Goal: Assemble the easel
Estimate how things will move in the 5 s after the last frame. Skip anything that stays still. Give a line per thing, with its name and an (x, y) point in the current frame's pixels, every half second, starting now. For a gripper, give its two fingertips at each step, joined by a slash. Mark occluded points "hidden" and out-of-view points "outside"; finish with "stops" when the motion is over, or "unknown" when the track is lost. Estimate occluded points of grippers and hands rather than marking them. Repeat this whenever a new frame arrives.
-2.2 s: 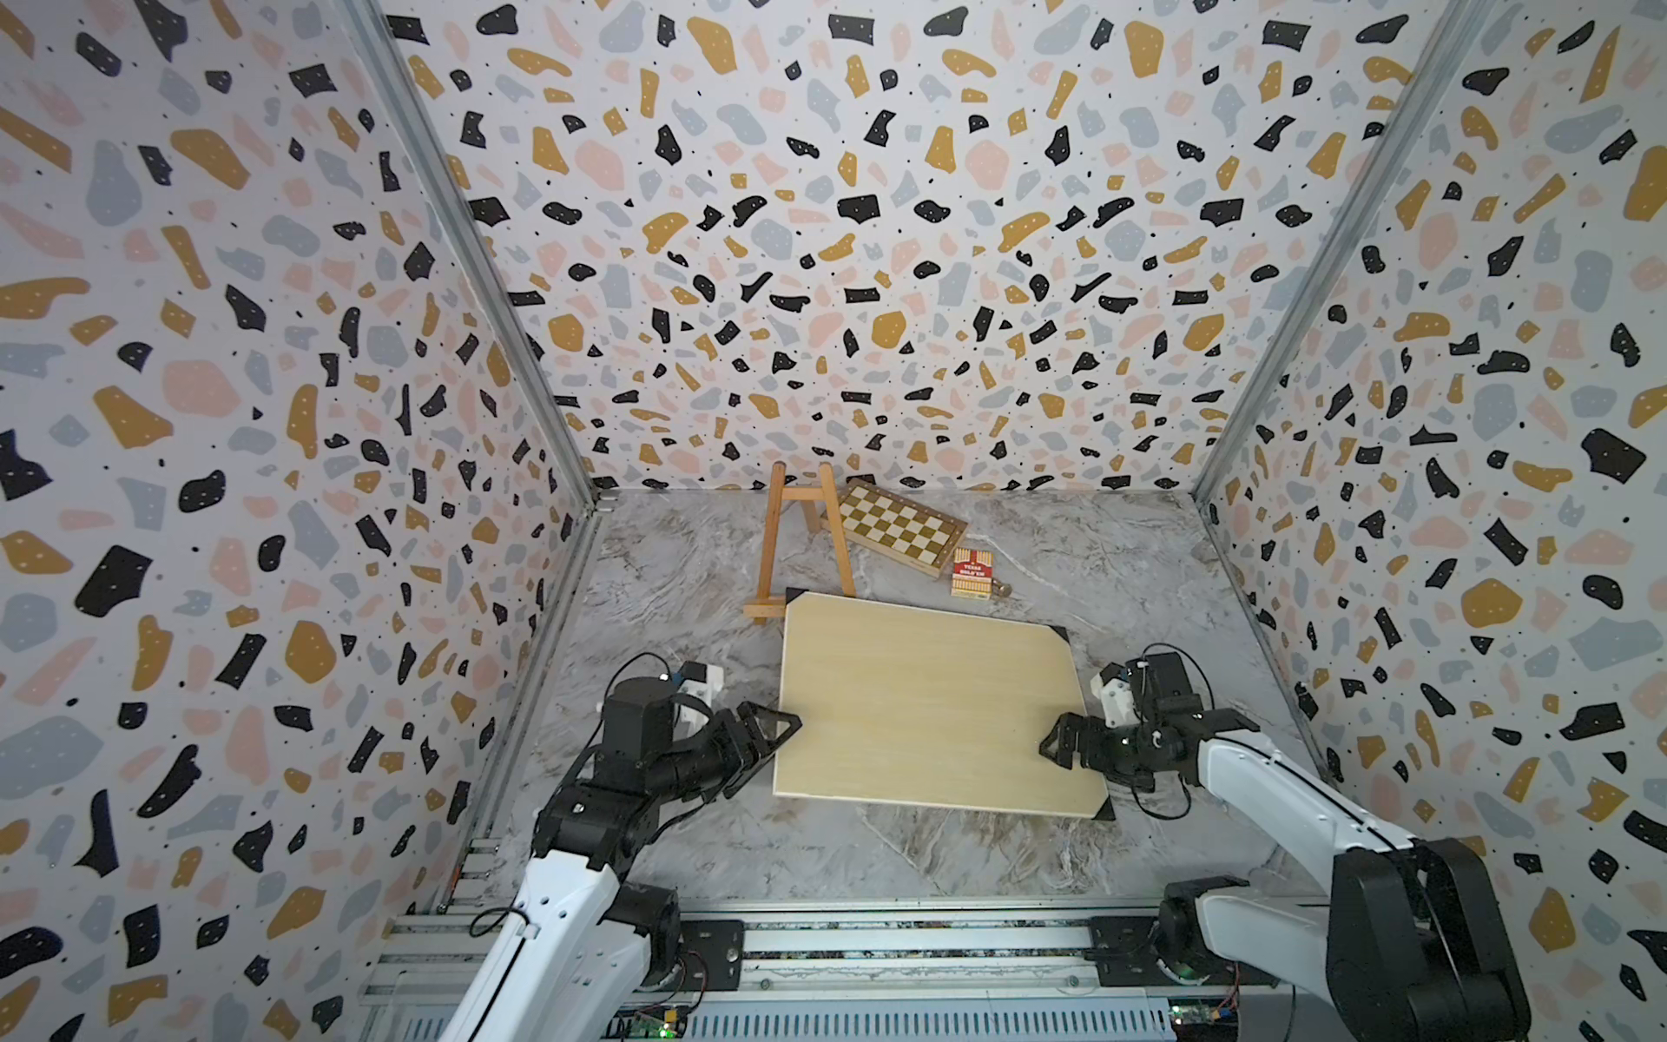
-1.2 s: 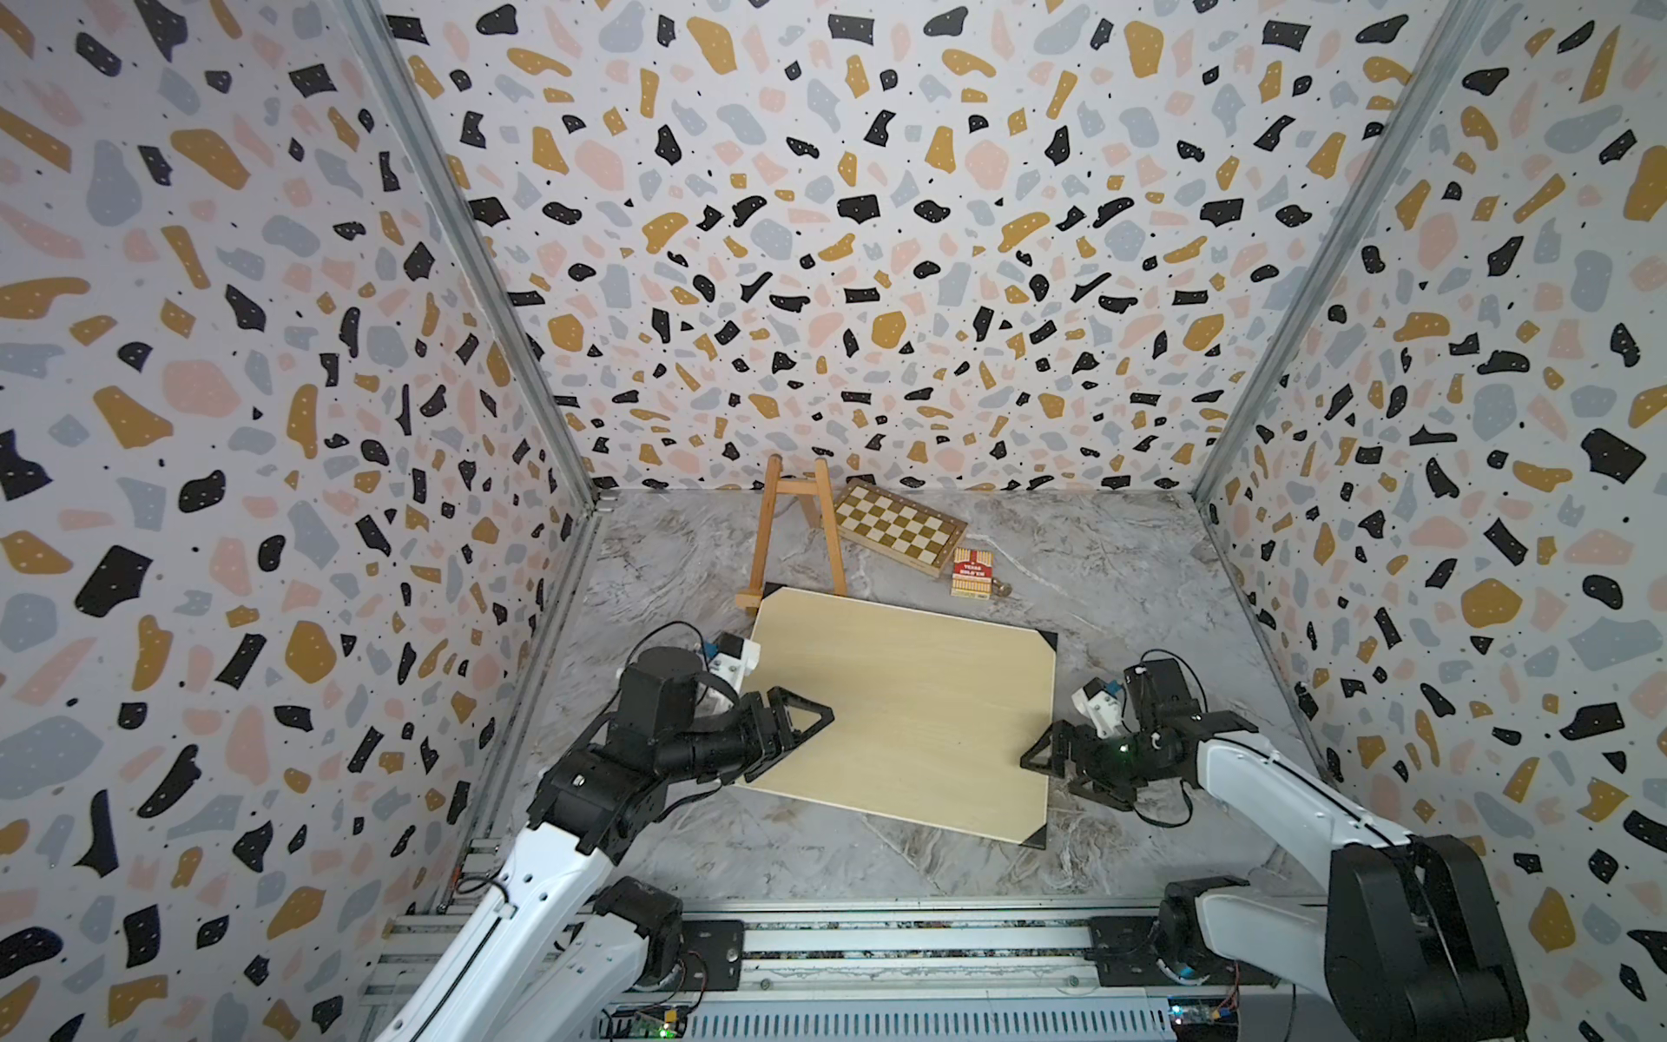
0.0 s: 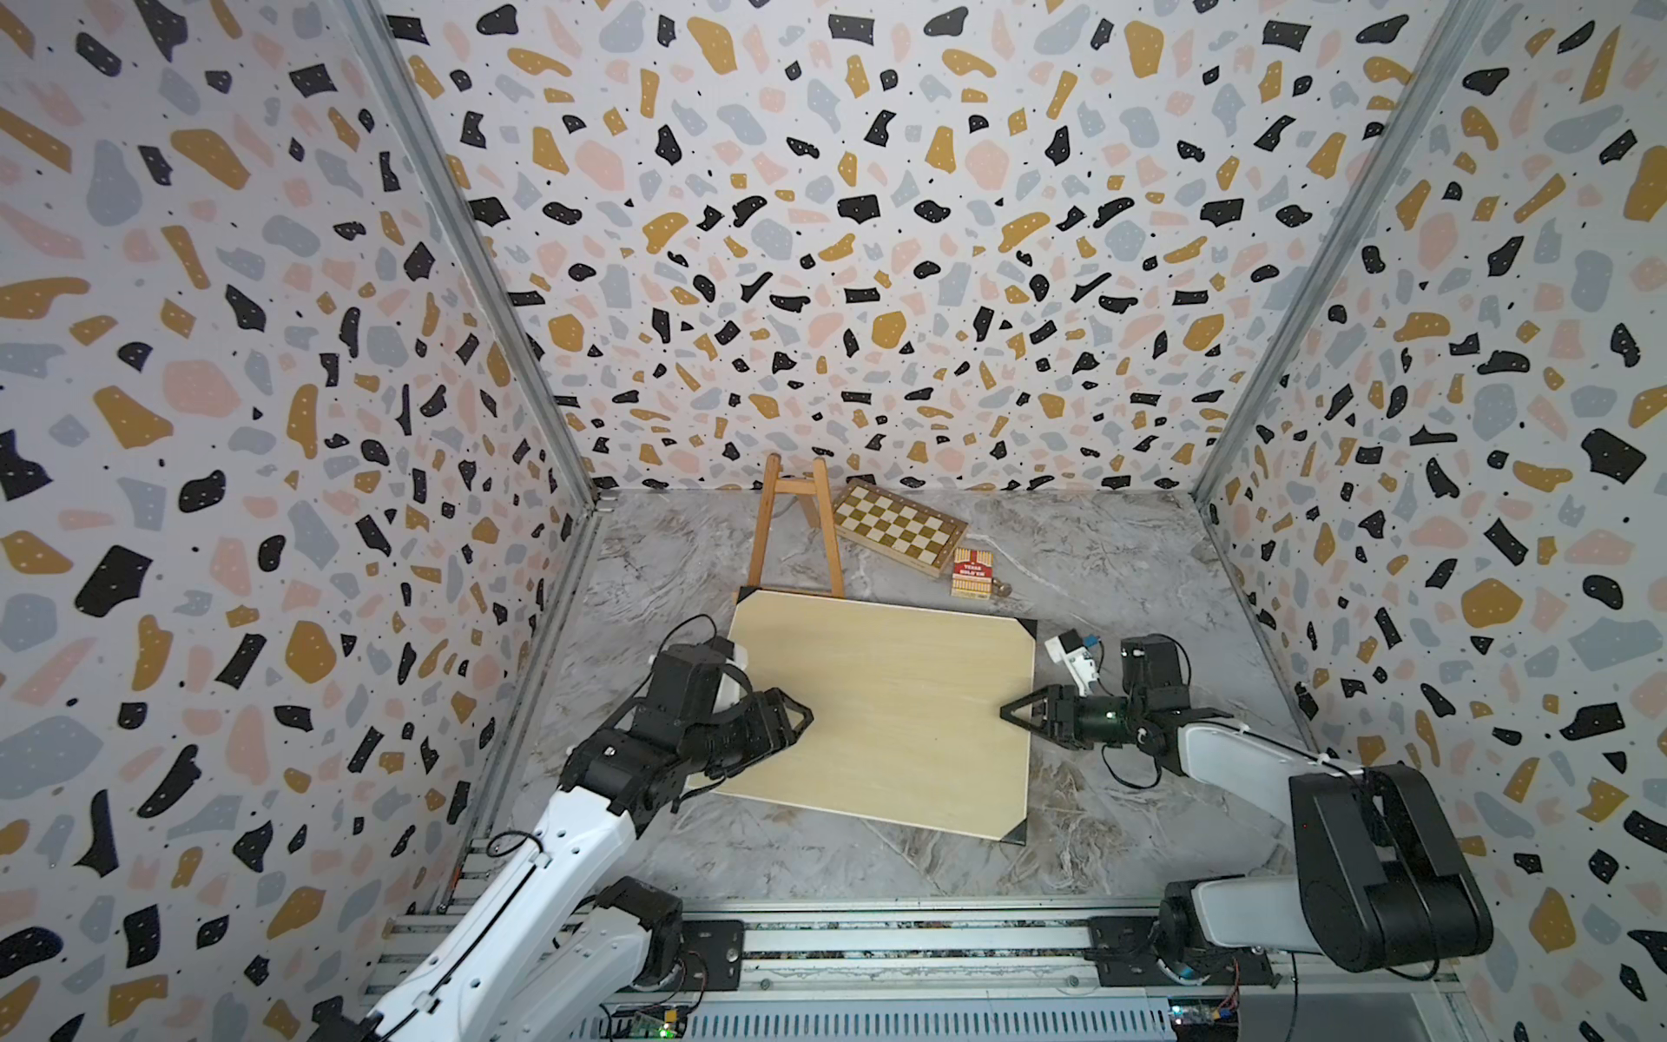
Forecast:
light wooden board with black corners: (883, 711) (828, 735) (828, 735) (828, 735) (828, 735) (855, 739) (857, 739) (861, 741) (873, 748) (883, 750) (896, 756)
robot's left gripper: (773, 733)/(809, 714) (773, 735)/(809, 717) (702, 731)/(754, 700) (642, 706)/(701, 671) (658, 719)/(714, 684) (694, 731)/(739, 697) (695, 746)/(741, 710) (694, 736)/(738, 702) (715, 735)/(755, 701) (718, 742)/(757, 707) (726, 756)/(764, 719)
robot's right gripper: (1001, 712)/(1013, 720) (979, 707)/(987, 710) (989, 709)/(1008, 719) (987, 716)/(1017, 729) (990, 721)/(1022, 735) (1007, 717)/(1040, 735) (986, 729)/(1017, 746) (985, 745)/(1011, 765) (986, 726)/(1003, 744) (1010, 787)/(1050, 810) (1018, 841)/(1065, 866)

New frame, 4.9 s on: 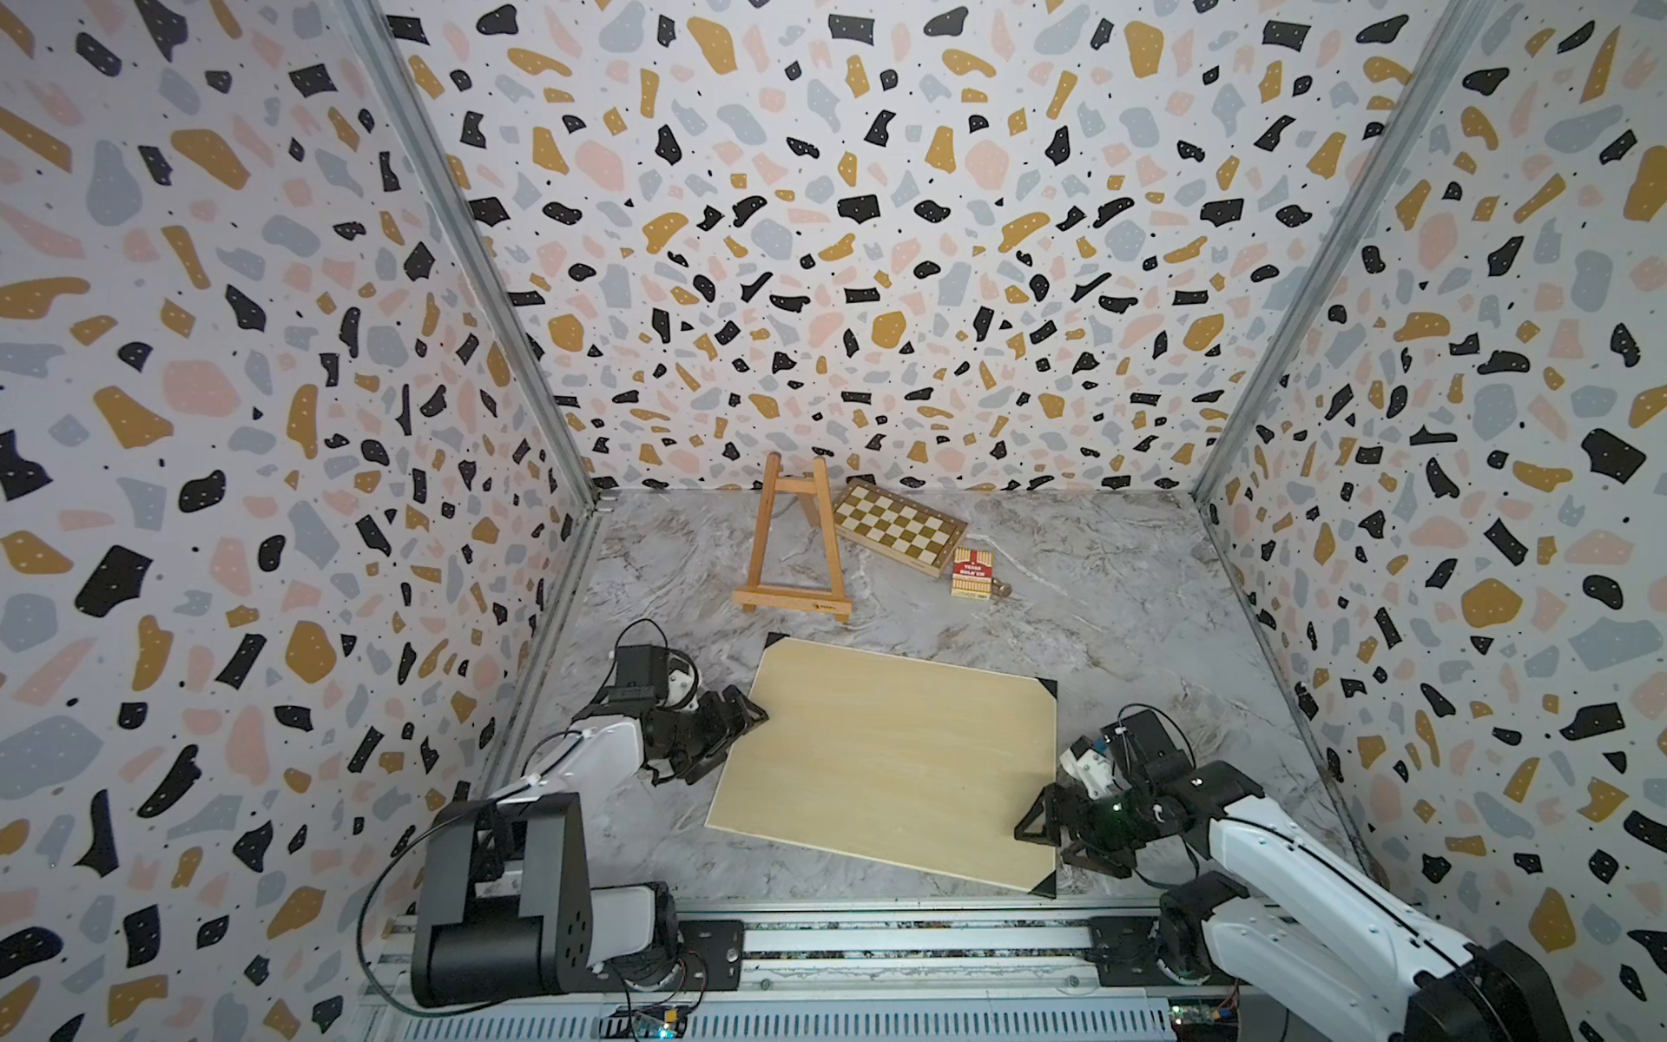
light wooden board with black corners: (896, 755) (896, 759) (896, 766) (896, 768) (896, 758) (894, 733) (890, 716) (895, 694) (878, 643) (808, 589) (810, 557)
robot's left gripper: (726, 755)/(764, 719) (729, 757)/(767, 722) (727, 761)/(767, 728) (731, 768)/(770, 734) (724, 761)/(764, 728) (724, 762)/(764, 729) (724, 767)/(763, 733) (700, 750)/(749, 710) (655, 662)/(716, 622) (627, 575)/(687, 532) (596, 602)/(650, 552)
robot's right gripper: (1017, 835)/(1063, 859) (1011, 860)/(1054, 888) (1013, 863)/(1056, 893) (1015, 878)/(1060, 906) (1012, 852)/(1045, 884) (1011, 780)/(1029, 794) (1011, 770)/(1014, 772) (1019, 762)/(1021, 763) (1002, 703)/(1004, 703) (935, 633)/(937, 631) (940, 592)/(943, 593)

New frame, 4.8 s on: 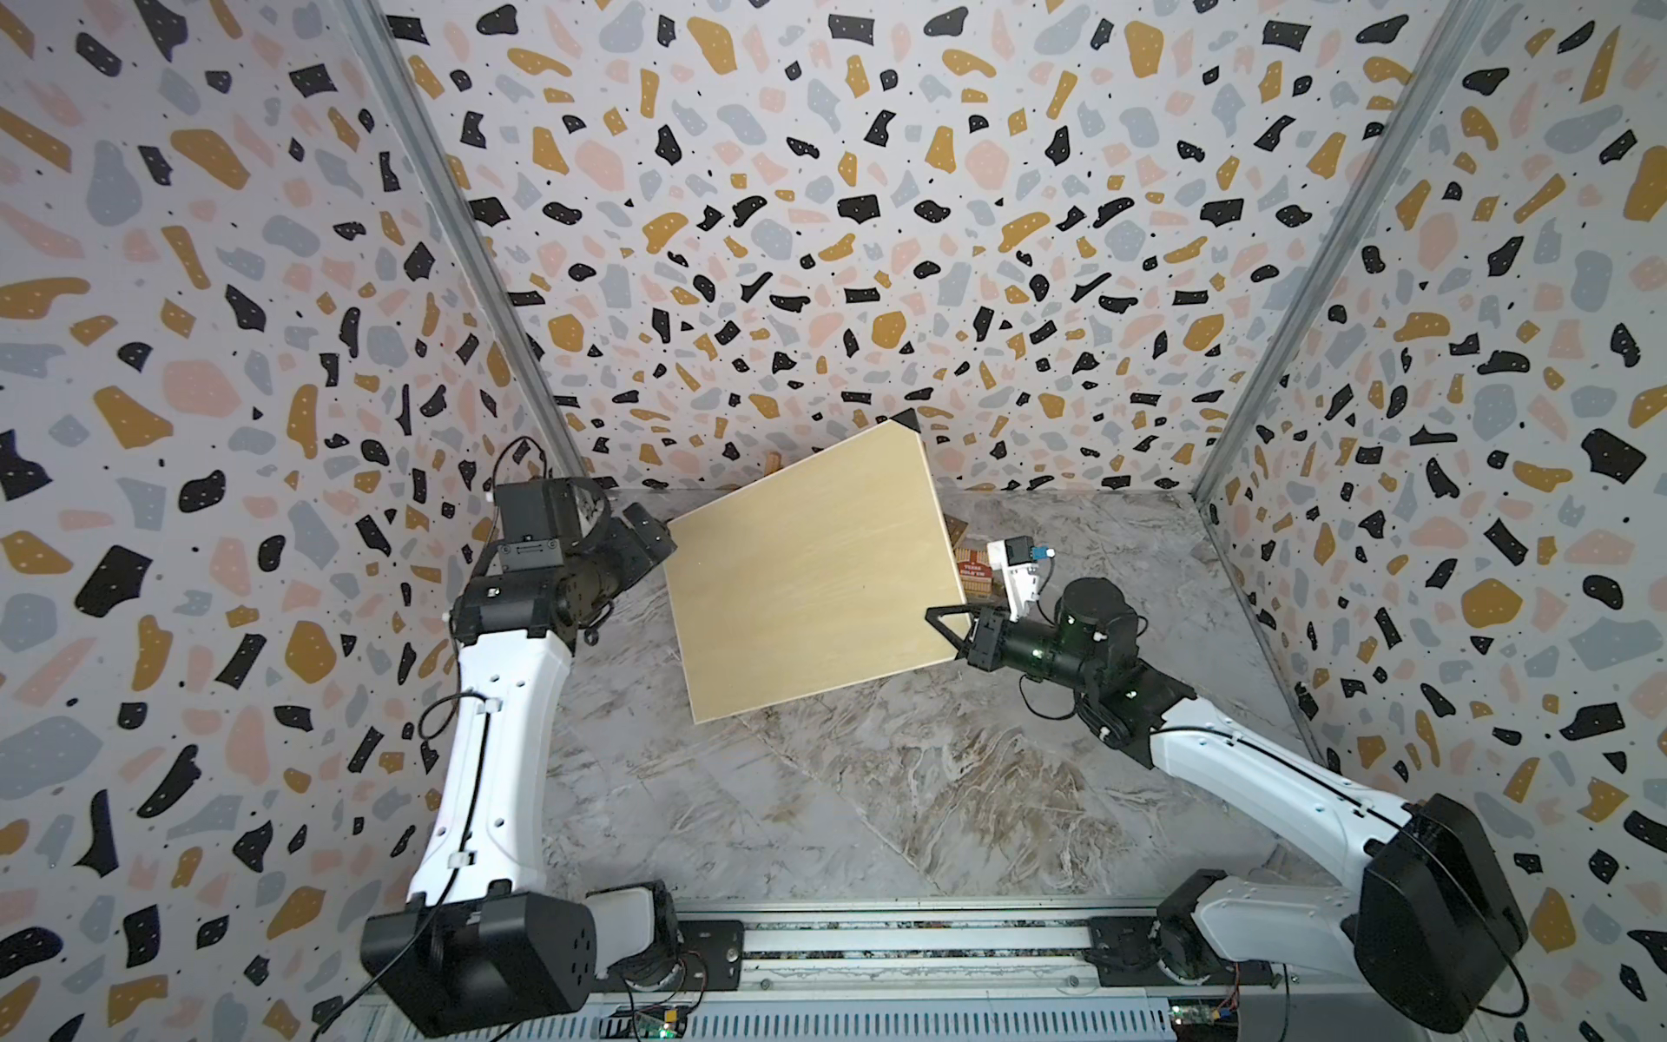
light wooden board with black corners: (810, 573) (810, 539) (804, 512) (791, 486) (777, 462) (771, 469) (774, 483) (787, 489) (798, 492) stops
robot's left gripper: (607, 577)/(663, 529) (599, 627)/(646, 576) (636, 562)/(664, 526) (653, 498)/(665, 483) (645, 454)/(653, 449) (650, 440)/(656, 442) (660, 448)/(673, 456) (680, 453)/(693, 462) (692, 447)/(708, 460) (689, 459)/(708, 471) (693, 487)/(713, 494)
robot's right gripper: (929, 609)/(932, 608) (942, 578)/(944, 579) (950, 559)/(950, 560) (953, 540)/(953, 540) (933, 524)/(934, 523) (900, 541)/(902, 539) (894, 582)/(897, 577) (896, 589)/(902, 583) (907, 593)/(915, 584) (915, 589)/(925, 579) (942, 558)/(951, 550)

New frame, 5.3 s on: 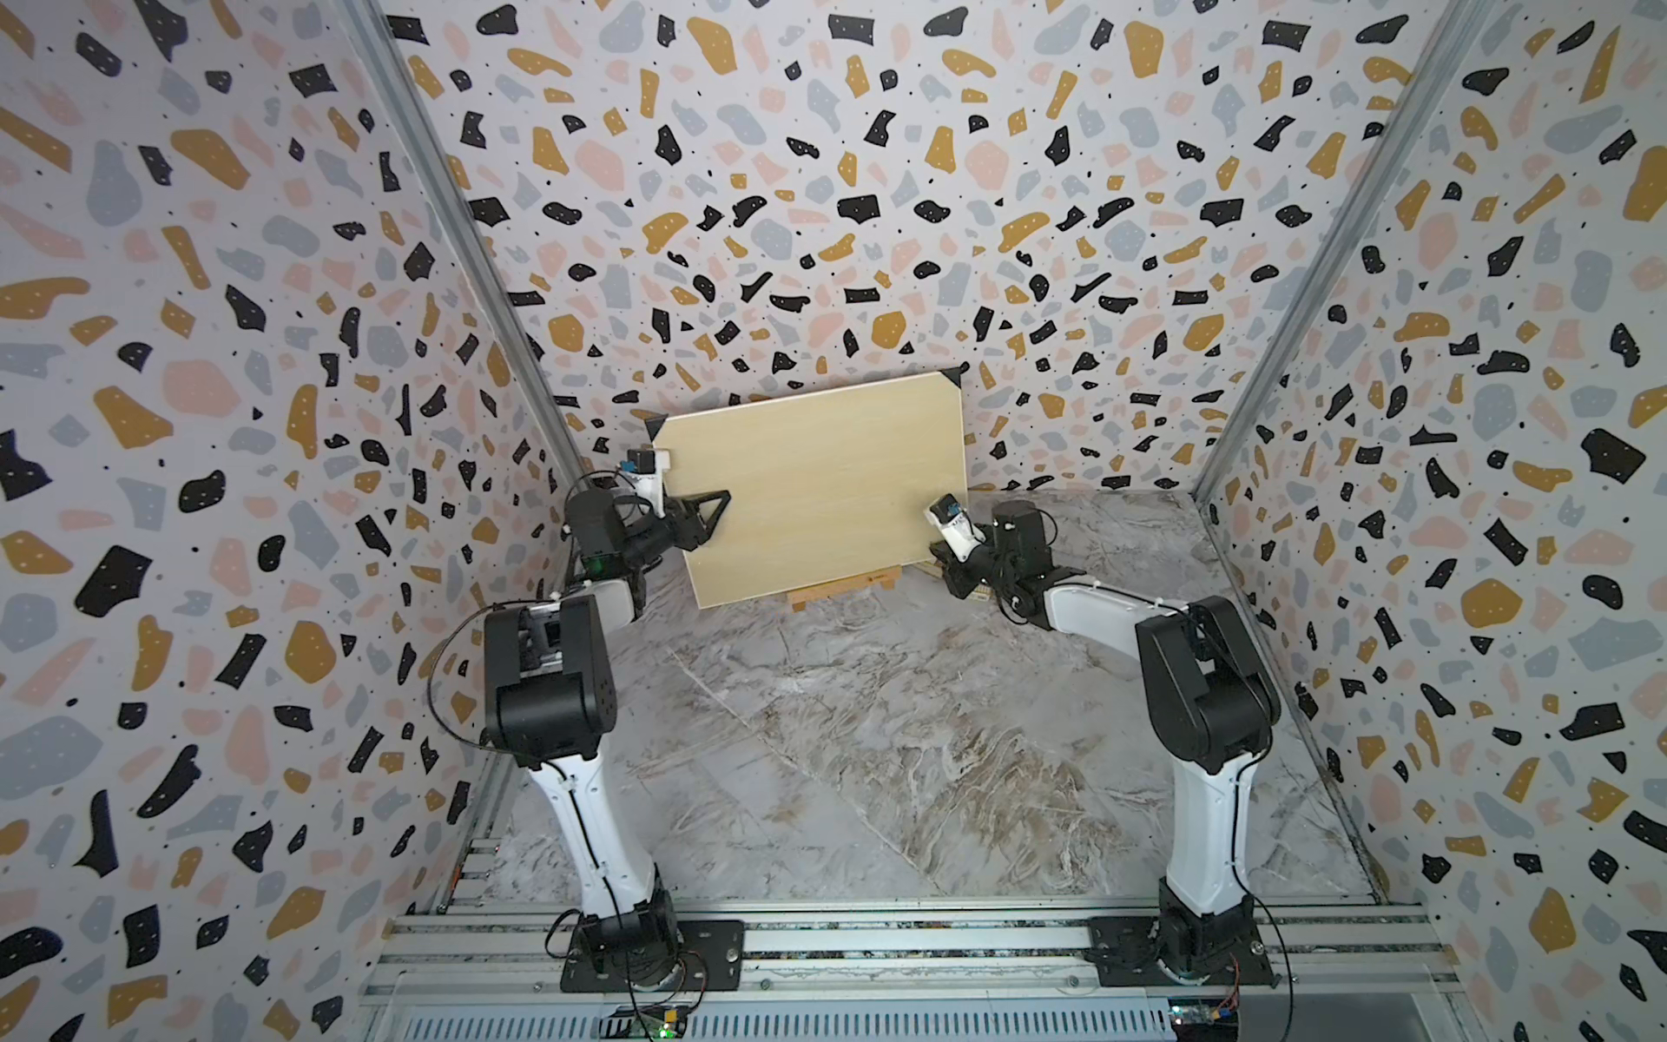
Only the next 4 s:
robot's left gripper: (709, 491)/(729, 496) (712, 508)/(740, 511) (690, 512)/(729, 514) (659, 533)/(705, 530) (615, 625)/(680, 608) (648, 667)/(711, 658) (649, 654)/(714, 647) stops
robot's right gripper: (933, 547)/(933, 546) (944, 549)/(945, 548) (955, 541)/(956, 541) (1005, 535)/(1007, 535) (1124, 593)/(1180, 605) (1111, 644)/(1176, 655) (1086, 639)/(1151, 636) stops

